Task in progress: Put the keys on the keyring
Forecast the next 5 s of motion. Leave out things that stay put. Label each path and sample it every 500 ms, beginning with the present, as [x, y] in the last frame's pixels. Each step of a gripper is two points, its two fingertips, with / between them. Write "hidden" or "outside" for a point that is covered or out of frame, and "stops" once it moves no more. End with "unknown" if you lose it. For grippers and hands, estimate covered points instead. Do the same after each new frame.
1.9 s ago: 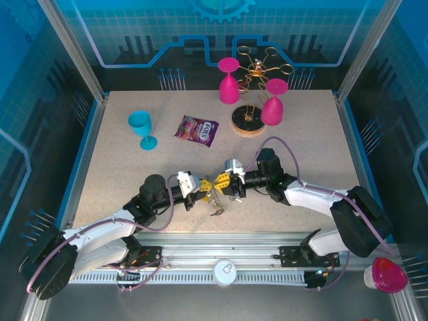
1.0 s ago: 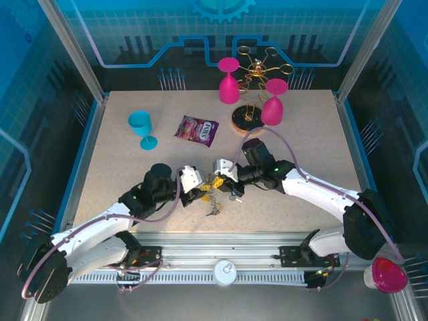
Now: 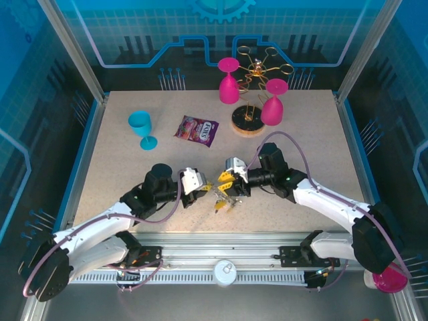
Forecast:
metal keyring holder with yellow-tagged keys: [223, 198] [225, 200] [212, 204] [209, 207] stops
robot's left gripper: [211, 186]/[211, 186] [211, 186]/[211, 186] [200, 191]/[200, 191] [197, 195]/[197, 195] stops
robot's right gripper: [219, 188]/[219, 181] [218, 185]/[218, 178] [239, 180]/[244, 177] [227, 191]/[234, 190] [228, 194]/[235, 192] [231, 194]/[233, 193] stops

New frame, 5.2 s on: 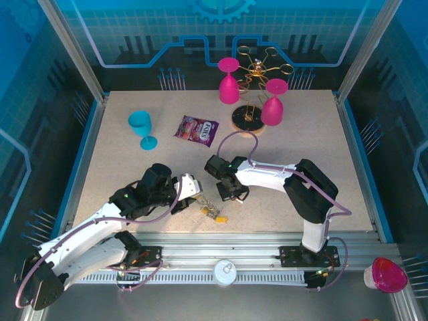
metal keyring holder with yellow-tagged keys: [209, 207] [212, 204] [215, 202] [217, 202] [218, 202] [218, 201] [217, 199] [217, 199] [216, 198] [215, 198] [212, 197]
key with blue tag: [237, 197] hidden hidden [213, 189] [211, 187] [211, 187] [212, 186] [210, 185] [209, 184] [208, 183] [206, 180]
robot's left gripper: [197, 195]/[197, 195] [199, 192]/[199, 192] [203, 190]/[203, 191] [206, 191]/[206, 191] [206, 190]/[206, 190] [206, 191]/[206, 191] [205, 187]/[205, 187] stops
robot's right gripper: [232, 194]/[233, 193] [234, 186]/[234, 186] [221, 182]/[221, 182] [213, 188]/[213, 188] [212, 187]/[212, 187] [211, 184]/[211, 183] [213, 183]/[213, 183] [212, 184]/[212, 184] [209, 182]/[210, 182] [209, 181]/[210, 180] [207, 178]/[207, 178]

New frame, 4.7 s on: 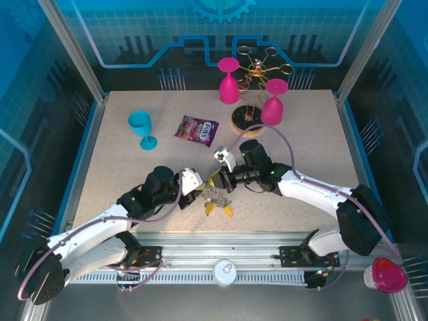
metal keyring holder with yellow-tagged keys: [215, 197] [210, 197] [207, 193] [207, 193] [208, 193] [210, 195] stops
key with blue tag: [207, 182] [205, 179] [207, 177] [216, 184] [229, 195] [232, 197] stops
robot's right gripper: [209, 180]/[210, 180] [207, 179]/[207, 179] [210, 177]/[210, 177] [218, 182]/[218, 182] [224, 191]/[230, 187] [215, 185]/[217, 178] [212, 186]/[212, 180] [211, 185]/[211, 185] [209, 186]/[209, 186] [217, 188]/[217, 181] [212, 189]/[212, 183]

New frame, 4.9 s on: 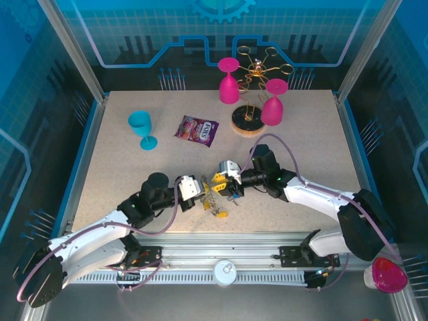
robot's right gripper: [213, 189]/[213, 182] [211, 186]/[211, 186] [210, 187]/[210, 187] [224, 180]/[227, 171] [239, 185]/[245, 184] [230, 197]/[237, 196] [230, 195]/[236, 194] [229, 193]/[234, 193] [229, 193]/[229, 193] stops

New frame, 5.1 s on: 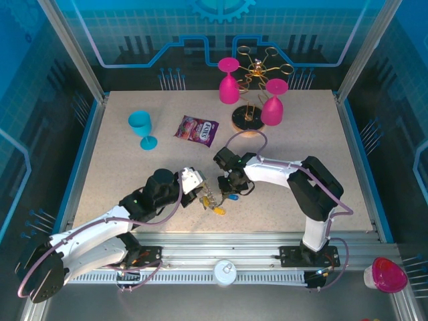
key with blue tag: [228, 198] [228, 199] [228, 199] [229, 196] [227, 188] [220, 190] [238, 195] [244, 200] stops
robot's right gripper: [226, 192]/[229, 192] [227, 192]/[230, 192] [228, 193]/[230, 193] [229, 189]/[229, 188] [228, 177]/[228, 176] [217, 184]/[217, 184] [236, 189]/[236, 189] [239, 195]/[239, 195] stops

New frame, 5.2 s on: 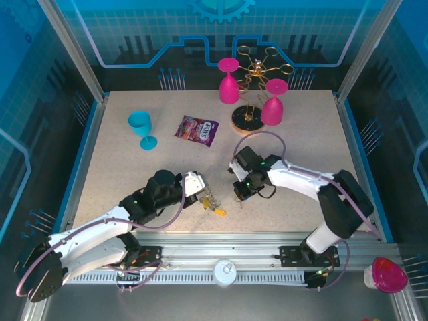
key with blue tag: [241, 200] [219, 192] [213, 195] [211, 193] [212, 191] [213, 193] [212, 193] [211, 192] [211, 191] [209, 188] [208, 186]
robot's right gripper: [239, 195]/[239, 194] [223, 189]/[223, 189] [213, 190]/[213, 190] [213, 188]/[213, 188] [213, 188]/[213, 188] [216, 192]/[216, 191] [215, 192]/[215, 191] [214, 191]/[214, 191] [214, 189]/[214, 189] stops

